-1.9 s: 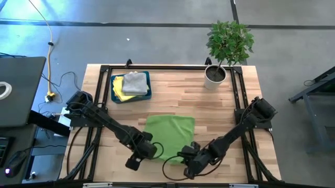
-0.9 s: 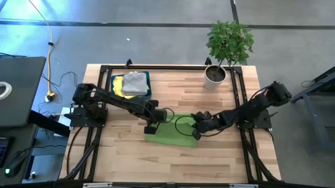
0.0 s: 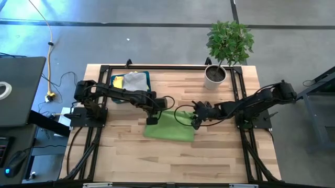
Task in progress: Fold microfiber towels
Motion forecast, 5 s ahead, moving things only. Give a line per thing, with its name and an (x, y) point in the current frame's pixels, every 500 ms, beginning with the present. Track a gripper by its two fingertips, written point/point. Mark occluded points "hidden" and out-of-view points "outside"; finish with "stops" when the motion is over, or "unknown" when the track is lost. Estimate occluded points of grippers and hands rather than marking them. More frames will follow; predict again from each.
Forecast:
green microfiber towel: (170, 126) (169, 124) (171, 123) (173, 123) (174, 127) (175, 130) stops
robot's left gripper: (155, 110)/(155, 110) (155, 105)/(155, 109) (154, 119)/(154, 124) (151, 121)/(150, 125) (153, 139)/(152, 143) (154, 130)/(153, 135) (148, 130)/(147, 134) (157, 125)/(156, 129) (151, 128)/(151, 132) (152, 135)/(151, 139) (156, 137)/(154, 141)
robot's right gripper: (190, 117)/(192, 113) (185, 122)/(187, 118) (187, 118)/(190, 115) (187, 129)/(189, 126) (190, 132)/(192, 129) (195, 130)/(197, 127) (197, 129)/(198, 126) (195, 129)/(197, 126) (196, 128)/(198, 125) (195, 123)/(197, 121) (192, 123)/(198, 120)

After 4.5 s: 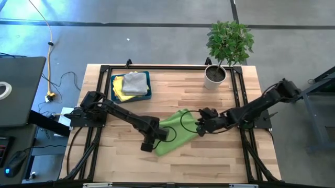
robot's left gripper: (152, 135)/(151, 139) (156, 137)/(154, 141) (157, 136)/(156, 141) (159, 137)/(158, 141) (157, 138)/(156, 142) (150, 141)/(149, 146) (141, 148)/(140, 153) (134, 155)/(132, 160) (130, 159)/(129, 165) (131, 160)/(129, 165) (133, 158)/(131, 164)
robot's right gripper: (195, 123)/(197, 121) (192, 123)/(198, 120) (190, 124)/(194, 122) (190, 123)/(191, 122) (191, 121)/(192, 121) (199, 116)/(199, 116) (194, 115)/(194, 115) (180, 124)/(180, 124) (174, 134)/(175, 133) (173, 141)/(176, 135) (185, 148)/(185, 142)

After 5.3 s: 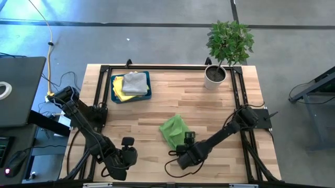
green microfiber towel: (175, 132) (173, 131) (170, 131) (159, 136) (153, 139) (152, 140) (151, 142) (150, 142) (150, 144) (154, 143) (159, 118)
robot's left gripper: (136, 158)/(134, 164) (138, 156)/(137, 162) (139, 156)/(137, 161) (143, 150)/(141, 157) (154, 138)/(153, 146) (156, 136)/(154, 143) (153, 139)/(151, 146) (153, 139)/(152, 145) (151, 145)/(151, 145) (152, 144)/(152, 145) (158, 112)/(158, 112)
robot's right gripper: (185, 149)/(185, 142) (181, 146)/(181, 145) (171, 145)/(171, 145) (157, 141)/(157, 141) (156, 140)/(156, 140) (158, 141)/(158, 141) (155, 145)/(155, 145) (153, 146)/(153, 146) (153, 146)/(153, 146) (167, 146)/(166, 139) (184, 139)/(182, 133)

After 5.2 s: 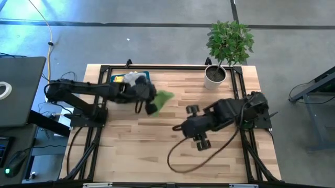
green microfiber towel: (160, 102) (153, 93) (145, 83) (137, 82) (132, 84) stops
robot's left gripper: (159, 96)/(159, 96) (158, 69)/(158, 69) (139, 74)/(139, 74) (124, 81)/(124, 81) (121, 86)/(121, 86) (121, 83)/(125, 85) (115, 81)/(119, 84) (115, 87)/(118, 90) (133, 99)/(135, 103) (133, 98)/(135, 101) (130, 95)/(132, 98)
robot's right gripper: (189, 135)/(187, 128) (197, 124)/(197, 118) (197, 122)/(197, 116) (198, 121)/(197, 115) (197, 121)/(197, 115) (197, 121)/(197, 115) (198, 121)/(198, 116) (198, 121)/(198, 116) (198, 122)/(198, 117) (196, 112)/(197, 106) (199, 114)/(199, 110)

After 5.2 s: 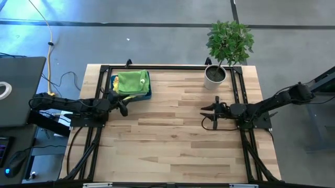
robot's left gripper: (130, 95)/(132, 98) (130, 95)/(132, 98) (130, 95)/(132, 98) (127, 90)/(129, 93) (121, 82)/(124, 84) (117, 79)/(120, 80) stops
robot's right gripper: (200, 113)/(200, 109) (202, 110)/(203, 106) (204, 111)/(205, 108) (206, 106)/(207, 102) (212, 91)/(214, 88) (217, 82)/(220, 80) stops

